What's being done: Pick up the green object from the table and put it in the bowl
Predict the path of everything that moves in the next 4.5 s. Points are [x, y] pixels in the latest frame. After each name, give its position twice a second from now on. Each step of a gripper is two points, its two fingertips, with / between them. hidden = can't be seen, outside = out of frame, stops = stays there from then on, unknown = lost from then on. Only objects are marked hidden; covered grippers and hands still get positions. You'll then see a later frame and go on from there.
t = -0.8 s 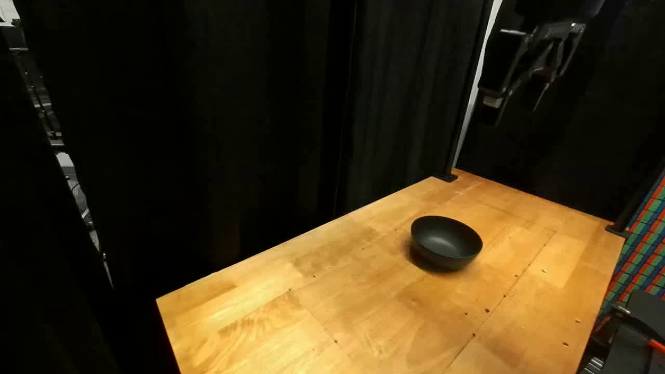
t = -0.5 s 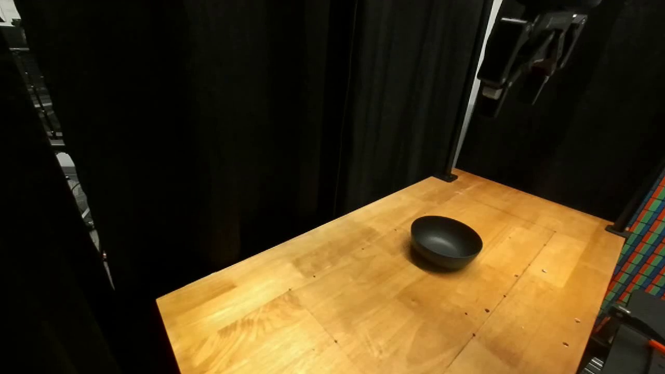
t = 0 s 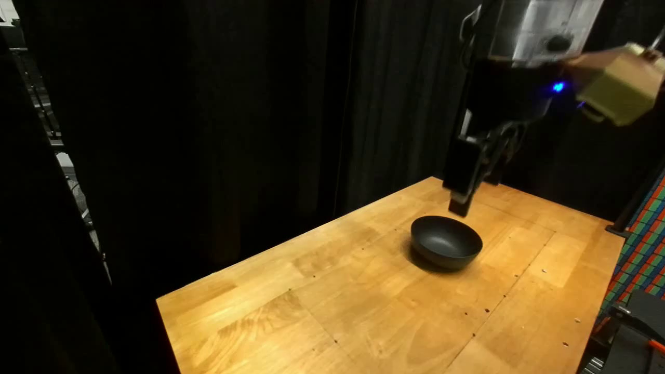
gripper: [487, 182]/[457, 211] [425, 290]/[395, 331] [403, 372]/outside outside outside [371, 370]/outside [408, 265]/[396, 275] [444, 214]/[433, 223] [462, 199]/[437, 215] [459, 200]/[421, 221]

